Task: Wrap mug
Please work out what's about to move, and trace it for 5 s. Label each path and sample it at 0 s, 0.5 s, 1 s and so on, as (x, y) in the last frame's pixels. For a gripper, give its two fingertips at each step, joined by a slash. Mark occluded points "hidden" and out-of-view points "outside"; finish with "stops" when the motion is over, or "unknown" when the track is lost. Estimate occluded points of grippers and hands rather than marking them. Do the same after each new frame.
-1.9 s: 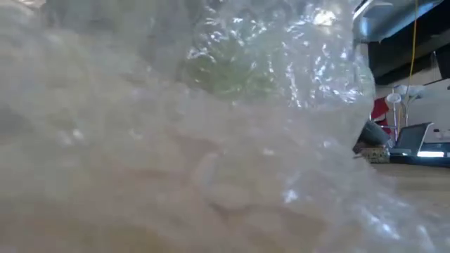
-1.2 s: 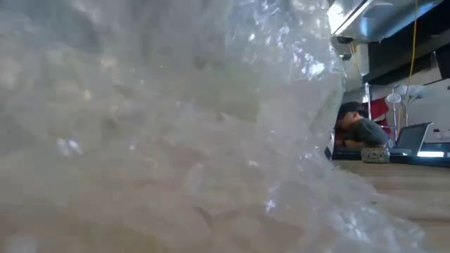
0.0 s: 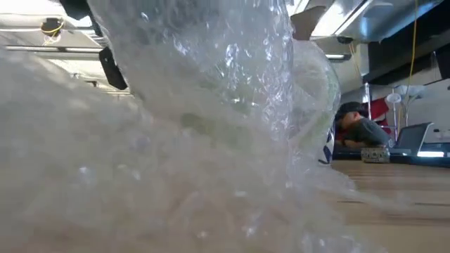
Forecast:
green and white mug: (250, 119) (248, 119) (247, 119) (247, 119) (247, 119) (243, 119) (237, 119) stops
clear bubble wrap sheet: (177, 144) (177, 145) (177, 146) (177, 147) (176, 149) (173, 150) (169, 151) stops
left gripper: (221, 46)/(243, 39) (221, 46)/(243, 39) (219, 46)/(240, 38) (207, 49)/(225, 34) (195, 52)/(210, 30) (200, 48)/(214, 30) (214, 43)/(229, 32) (212, 42)/(226, 29) (200, 26)/(213, 17) (189, 10)/(200, 4) (197, 23)/(202, 16)

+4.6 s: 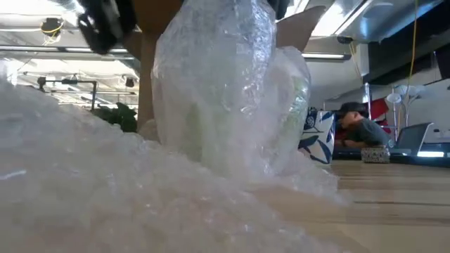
green and white mug: (238, 119) (239, 119) (240, 120) (242, 120) (244, 120) (245, 120) (248, 121) (251, 122) stops
clear bubble wrap sheet: (169, 153) (170, 153) (171, 153) (174, 155) (186, 152) (186, 152) (189, 153) (191, 153) (193, 154) (194, 154) (197, 153)
left gripper: (186, 7)/(197, 1) (200, 28)/(203, 20) (213, 48)/(209, 38) (229, 60)/(221, 53) (229, 65)/(225, 56) (231, 62)/(226, 55) (233, 63)/(229, 56) (236, 64)/(232, 57) (240, 59)/(236, 51) (245, 56)/(242, 46) (251, 66)/(248, 58)
right gripper: (236, 32)/(253, 32) (236, 33)/(253, 33) (236, 35)/(253, 35) (239, 39)/(257, 39) (232, 18)/(246, 18) (232, 6)/(246, 6) (235, 10)/(249, 10) (237, 15)/(252, 15) (238, 13)/(252, 13) (238, 6)/(252, 6) (248, 15)/(262, 15)

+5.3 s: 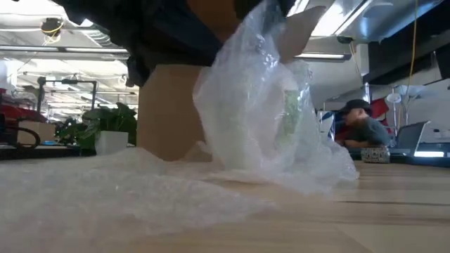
green and white mug: (254, 123) (254, 124) (254, 124) (255, 125) (255, 125) (255, 125) (255, 125) (271, 126) (273, 126) (261, 121) (255, 118)
clear bubble wrap sheet: (200, 152) (201, 152) (202, 152) (202, 152) (203, 152) (203, 152) (203, 152) (214, 154) (224, 151) (209, 150) (203, 149)
left gripper: (253, 70)/(250, 62) (254, 67)/(251, 58) (255, 65)/(253, 54) (257, 62)/(255, 51) (260, 64)/(258, 54) (260, 65)/(263, 56) (257, 70)/(267, 63) (264, 81)/(285, 77) (264, 81)/(285, 77) (246, 74)/(272, 71) (236, 68)/(265, 64)
right gripper: (257, 32)/(271, 32) (255, 34)/(271, 34) (254, 36)/(271, 36) (253, 39)/(271, 39) outside outside outside outside (362, 100)/(367, 76) (318, 110)/(318, 77) (292, 105)/(291, 69)

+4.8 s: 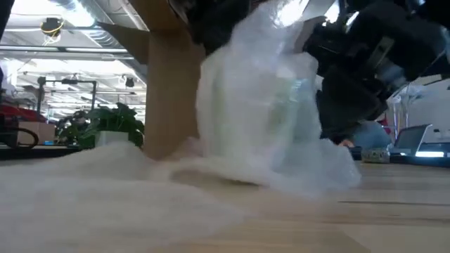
green and white mug: (253, 118) (258, 117) (261, 117) (261, 117) (261, 117) (261, 117) (263, 117) (265, 118) stops
clear bubble wrap sheet: (200, 150) (206, 147) (210, 145) stops
left gripper: (236, 70)/(264, 67) (238, 64)/(266, 60) (243, 60)/(271, 56) (239, 60)/(267, 56) (236, 21)/(264, 14) outside (136, 14)/(120, 8) (129, 16)/(114, 10) (125, 31)/(110, 24) (124, 41)/(110, 32) (124, 41)/(110, 32)
right gripper: (292, 116)/(288, 77) (292, 87)/(295, 58) (288, 46)/(299, 28) (264, 21)/(281, 14) (260, 18)/(278, 14) (260, 8)/(276, 7) (262, 20)/(278, 20) (266, 51)/(282, 51) (269, 46)/(284, 46) (271, 19)/(285, 19) (271, 5)/(285, 5)

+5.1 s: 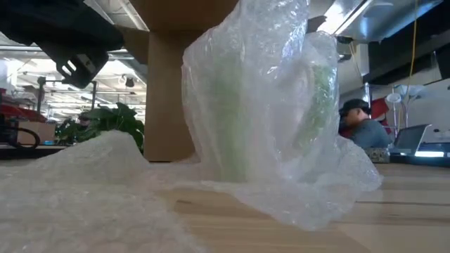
green and white mug: (266, 118) (266, 118) (260, 117) (260, 118) (262, 118) (261, 117) (258, 112) stops
left gripper: (124, 41)/(110, 32) (107, 8)/(93, 4) (105, 11)/(91, 5) (103, 13)/(89, 6) (101, 16)/(87, 9) stops
right gripper: (271, 4)/(285, 4) (267, 7)/(281, 7) (257, 63)/(271, 63) (259, 81)/(273, 81) (264, 81)/(278, 81) (260, 63)/(274, 63) (257, 53)/(271, 53) (258, 54)/(272, 54) (260, 56)/(274, 56) (259, 42)/(273, 42) (253, 18)/(267, 18)

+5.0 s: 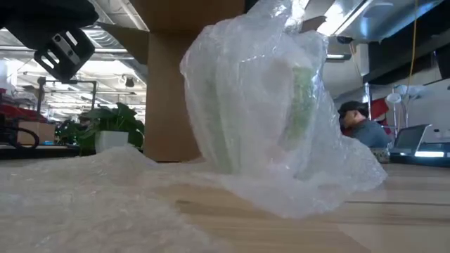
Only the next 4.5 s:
clear bubble wrap sheet: (212, 150) (212, 152) (214, 153) (217, 153) (219, 153) (219, 151) (219, 150) (220, 150) (220, 151) (220, 155)
left gripper: (98, 16)/(84, 9) (96, 16)/(82, 9) (93, 17)/(79, 9) (89, 18)/(75, 10) (85, 18)/(71, 11) (85, 18)/(71, 11) (85, 18)/(71, 11) outside outside outside
right gripper: (253, 18)/(267, 18) (251, 53)/(265, 53) (252, 69)/(266, 69) (256, 74)/(270, 74) (260, 71)/(274, 71) (264, 37)/(278, 37) (267, 13)/(281, 13) (263, 23)/(277, 23) (260, 34)/(274, 34) (267, 62)/(281, 62)

